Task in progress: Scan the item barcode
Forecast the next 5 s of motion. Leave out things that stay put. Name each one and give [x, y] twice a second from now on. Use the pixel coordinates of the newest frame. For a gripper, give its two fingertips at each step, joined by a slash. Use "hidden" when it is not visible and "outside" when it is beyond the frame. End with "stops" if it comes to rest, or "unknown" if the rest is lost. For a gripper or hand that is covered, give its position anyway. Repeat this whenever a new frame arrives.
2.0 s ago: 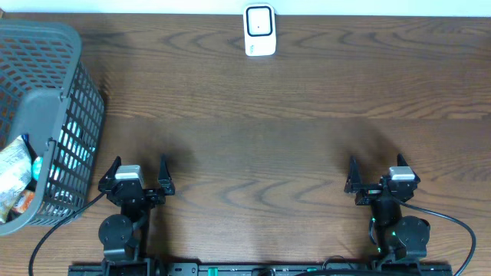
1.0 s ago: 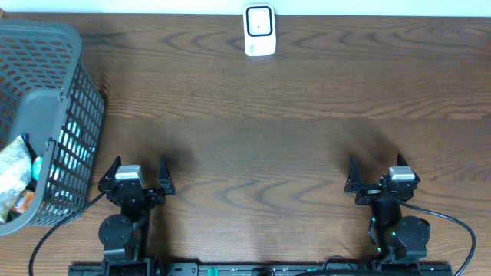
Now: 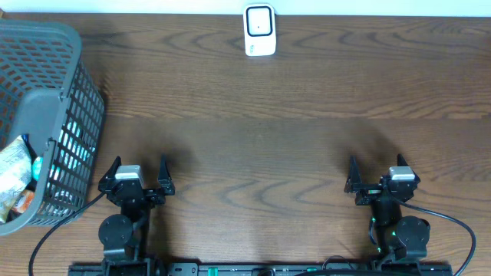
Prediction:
robot's left gripper: [122, 158]/[163, 156] [122, 158]/[163, 156] [130, 157]/[168, 156] [131, 143]/[168, 150] [94, 127]/[145, 141] [102, 62]/[155, 68] outside/[48, 29] outside outside/[8, 129] outside/[22, 122] [3, 168]/[33, 146]

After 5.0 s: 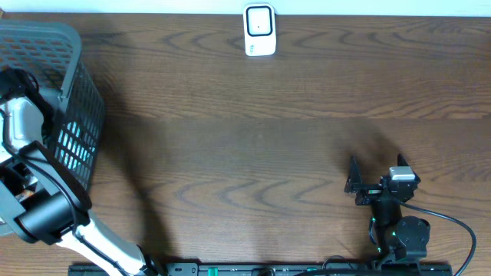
white snack bag: hidden hidden hidden hidden [12, 174] [13, 167] [14, 161] [18, 151] [11, 110] [69, 84] [183, 67]
robot's left gripper: [3, 168]/[33, 146] outside/[23, 162] [15, 173]/[17, 172] outside outside outside [4, 189]/[12, 173] [10, 171]/[10, 170] outside [9, 41]/[9, 40] [174, 37]/[175, 37]

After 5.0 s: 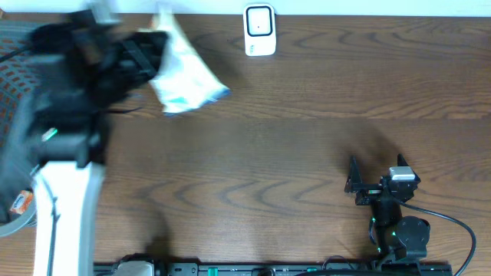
white snack bag: [183, 67] [239, 99] [273, 117] stops
light teal wipes packet: hidden hidden [68, 149] [68, 149] [68, 149] [68, 149] [68, 149] [67, 149] [66, 150] [9, 107] [123, 60]
robot's left gripper: [174, 37]/[175, 37] [276, 92]/[282, 92] [247, 71]/[264, 68] [106, 48]/[139, 33] outside/[2, 77] [11, 135]/[31, 103] [53, 149]/[71, 122] [65, 152]/[86, 133] [67, 149]/[75, 142] outside [118, 57]/[129, 52]

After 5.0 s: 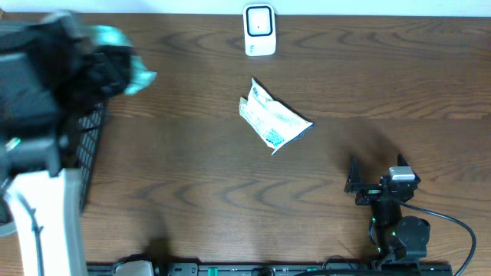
light teal wipes packet: [123, 60] [202, 84] [218, 106] [226, 107] stops
teal tissue pack: hidden [47, 171] [47, 171] [47, 171] hidden [47, 171] [47, 171] [46, 168] [44, 161] [28, 133] [52, 81]
robot's left gripper: [118, 57]/[129, 52] [198, 82]/[208, 79] [216, 105]/[230, 104] [219, 105]/[243, 104] [54, 50]/[95, 33] outside [14, 168]/[37, 140] [38, 182]/[60, 158] [46, 179]/[59, 164] [10, 131]/[20, 114] [27, 72]/[36, 55]

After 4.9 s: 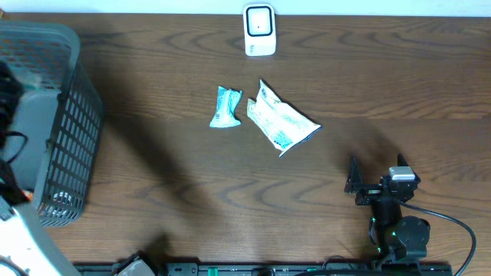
teal tissue pack: [26, 86] [157, 61] [199, 86] [203, 93] [207, 98] stops
orange tissue pack: [25, 202] hidden [25, 202] [25, 202] [25, 202] hidden [25, 202] hidden hidden [34, 193] [15, 143]
robot's left gripper: [2, 82]/[11, 63] [152, 56]/[167, 48] [189, 76]/[206, 74] [186, 90]/[209, 87] [72, 61]/[104, 47] outside outside/[15, 170] [14, 214]/[28, 188] [25, 212]/[38, 188] [35, 202]/[36, 200] outside

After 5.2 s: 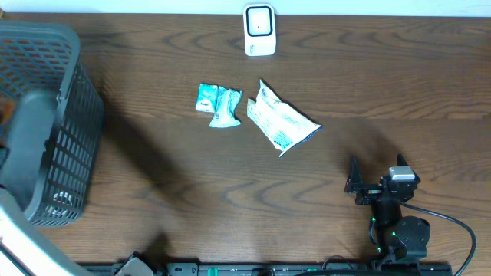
orange tissue pack: [3, 110] [156, 67] hidden hidden hidden hidden hidden [183, 94] stops
robot's left gripper: outside [154, 63]/[158, 63] [189, 77]/[194, 77] [176, 89]/[189, 91] [168, 85]/[186, 86] [34, 78]/[69, 56] outside [7, 189]/[25, 151] [38, 202]/[52, 166] [43, 217]/[54, 181] [52, 223]/[65, 188]

